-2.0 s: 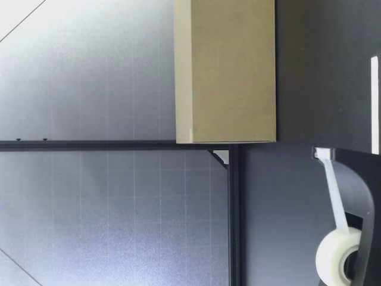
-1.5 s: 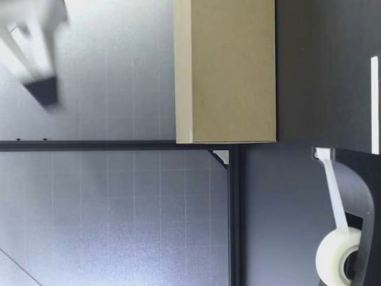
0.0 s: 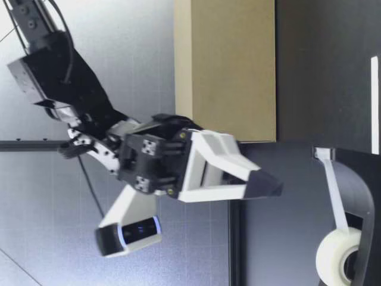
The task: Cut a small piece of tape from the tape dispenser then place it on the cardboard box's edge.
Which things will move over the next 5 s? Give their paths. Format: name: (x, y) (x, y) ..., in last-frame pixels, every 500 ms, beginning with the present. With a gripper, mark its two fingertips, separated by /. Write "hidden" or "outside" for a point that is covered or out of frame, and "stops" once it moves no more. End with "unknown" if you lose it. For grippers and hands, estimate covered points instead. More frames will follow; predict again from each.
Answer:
small piece of translucent tape: (330, 176) (330, 176) (330, 176) (330, 176) (329, 178) (310, 185) (304, 144) (310, 123) (281, 115) (252, 107) (223, 98)
left gripper: (277, 190)/(282, 188) (303, 186)/(314, 182) (326, 186)/(335, 178) (332, 188)/(342, 180) (338, 189)/(340, 185) (314, 194)/(317, 191) (309, 150)/(311, 147) (311, 122)/(313, 119) (283, 111)/(285, 109) (254, 101)/(257, 99) (226, 91)/(229, 89)

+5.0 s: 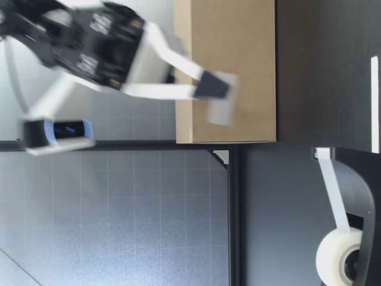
small piece of translucent tape: (223, 98) (157, 120) (112, 152) (114, 169) (120, 176) (120, 176) (128, 176) (144, 160) (165, 142) (182, 136) (188, 139)
left gripper: (226, 91)/(229, 89) (162, 114)/(165, 112) (118, 147)/(121, 144) (120, 164)/(123, 162) (126, 173)/(128, 170) (128, 173)/(134, 171) (130, 158)/(137, 156) (116, 128)/(121, 124) (123, 116)/(127, 113) (149, 123)/(152, 122) (168, 134)/(171, 133)
right gripper: outside outside (100, 228)/(107, 221) (108, 201)/(113, 197) (114, 185)/(116, 184) (114, 184)/(116, 184) (122, 182)/(124, 182) (139, 162)/(143, 162) (162, 143)/(165, 144) (179, 139)/(183, 141) (185, 143)/(189, 145)

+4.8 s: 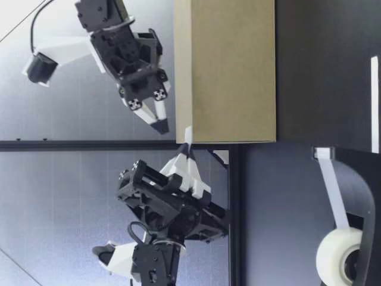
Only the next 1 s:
left gripper: (164, 132)/(167, 131) (173, 137)/(176, 136) (183, 143)/(185, 141)

